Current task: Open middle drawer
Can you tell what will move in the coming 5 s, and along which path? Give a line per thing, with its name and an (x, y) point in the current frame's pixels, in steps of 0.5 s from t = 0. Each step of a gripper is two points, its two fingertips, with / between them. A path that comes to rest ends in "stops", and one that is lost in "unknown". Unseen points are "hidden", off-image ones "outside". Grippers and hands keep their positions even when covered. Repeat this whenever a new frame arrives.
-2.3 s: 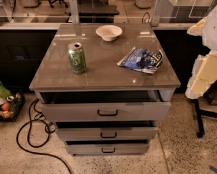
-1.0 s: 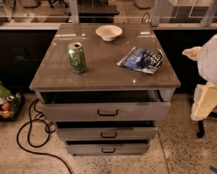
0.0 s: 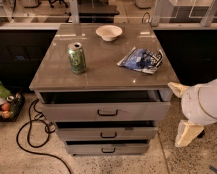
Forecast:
robot gripper: (169, 84)/(178, 145) (165, 98)/(174, 157) (156, 109)/(164, 165) (145, 116)/(153, 170) (139, 121)/(144, 173) (135, 123)/(138, 173) (130, 124)/(134, 173) (125, 125)/(130, 173) (121, 126)/(126, 171) (117, 126)/(120, 169) (113, 128)/(115, 169)

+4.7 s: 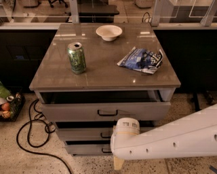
robot gripper: (116, 126)/(118, 169) (112, 129)/(113, 170) (108, 131)/(109, 170) (106, 133)/(107, 172) (106, 133)/(107, 173) (106, 133)/(107, 172) (105, 132)/(106, 171) (106, 130)/(108, 170) (107, 131)/(109, 170) (108, 131)/(110, 170) (109, 132)/(111, 170)

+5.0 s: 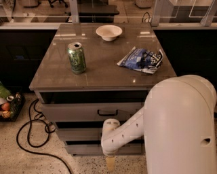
gray drawer with black handle: (107, 132) (107, 132) (107, 132) (107, 132) (107, 135) (107, 137) (107, 139) (107, 141) (107, 142) (107, 143) (107, 145)
robot gripper: (109, 132)/(111, 170) (109, 132)/(110, 170) (108, 133)/(109, 166) (108, 136)/(108, 157) (108, 141)/(108, 146) (108, 146)/(108, 149) (108, 150)/(108, 153) (109, 155)/(109, 158) (109, 157)/(109, 160) (109, 159)/(109, 162) (109, 163)/(109, 166)

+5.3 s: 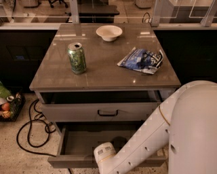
gray drawer with black handle: (107, 146) (107, 146) (107, 143) (107, 139) stops
robot gripper: (109, 166)/(109, 169) (109, 166)/(109, 169) (109, 165)/(109, 171) (109, 162)/(109, 173) (110, 156)/(111, 173) (113, 151)/(115, 173) (116, 150)/(117, 170) (117, 151)/(118, 164) (118, 152)/(119, 160) (118, 152)/(119, 158) (120, 149)/(121, 152)

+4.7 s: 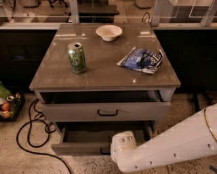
robot gripper: (118, 153)/(119, 157) (122, 146)/(123, 150) (125, 142)/(126, 145) (126, 139)/(127, 142) (125, 139)/(126, 142) (125, 139)/(126, 142) (126, 140)/(127, 143) (126, 142)/(127, 145) (127, 144)/(127, 147) (127, 146)/(128, 149) (127, 149)/(128, 152)

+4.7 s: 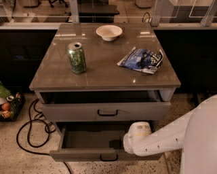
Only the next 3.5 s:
gray drawer with black handle: (107, 142) (107, 144) (107, 145) (107, 146) (107, 147) (107, 149) stops
robot gripper: (127, 147)/(128, 150) (127, 150)/(128, 153) (127, 152)/(127, 155) (126, 154)/(127, 157) (126, 156)/(127, 159) (127, 161)/(127, 163) (127, 163)/(127, 166) (127, 163)/(127, 166)

